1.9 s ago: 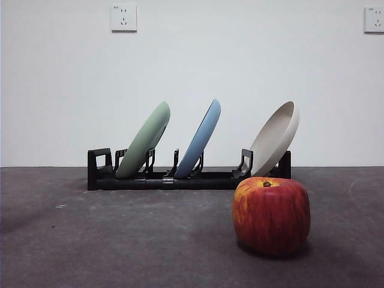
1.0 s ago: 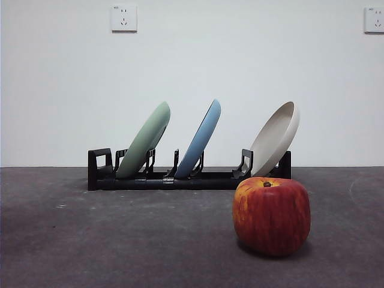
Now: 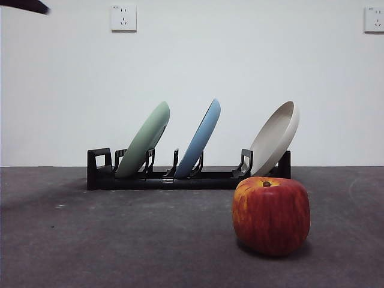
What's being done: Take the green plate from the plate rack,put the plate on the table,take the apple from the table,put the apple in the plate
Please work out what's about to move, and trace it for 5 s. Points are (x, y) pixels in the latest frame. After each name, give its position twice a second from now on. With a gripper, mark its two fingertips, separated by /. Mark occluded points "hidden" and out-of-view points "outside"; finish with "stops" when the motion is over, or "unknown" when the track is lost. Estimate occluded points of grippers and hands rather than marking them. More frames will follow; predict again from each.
green plate: (143, 140) (143, 140) (143, 140) (143, 140) (143, 140) (144, 136) (139, 81) (120, 47) (111, 66) (129, 162) (154, 207)
left gripper: (49, 12)/(81, 0) (104, 52)/(140, 37) (135, 98)/(170, 89) (142, 123)/(177, 119) (157, 122)/(170, 123) (154, 116)/(162, 119) (148, 58)/(155, 60) outside outside (147, 160)/(152, 167) (177, 223)/(186, 236)

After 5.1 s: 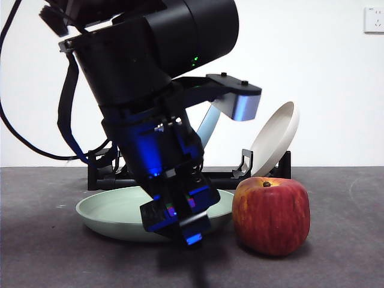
red apple: (271, 216) (271, 216) (271, 216) (272, 216) (276, 201) (240, 156) (181, 164) (158, 192) (153, 192) stops
left gripper: (183, 232)/(193, 247) (187, 170)/(206, 183) outside outside outside outside outside outside outside outside outside
right gripper: outside outside (298, 78)/(348, 116) (243, 206)/(302, 195) (250, 225)/(306, 207) (215, 172)/(264, 167) (157, 179)/(199, 177) (139, 194)/(187, 188) (144, 151)/(201, 155) outside outside

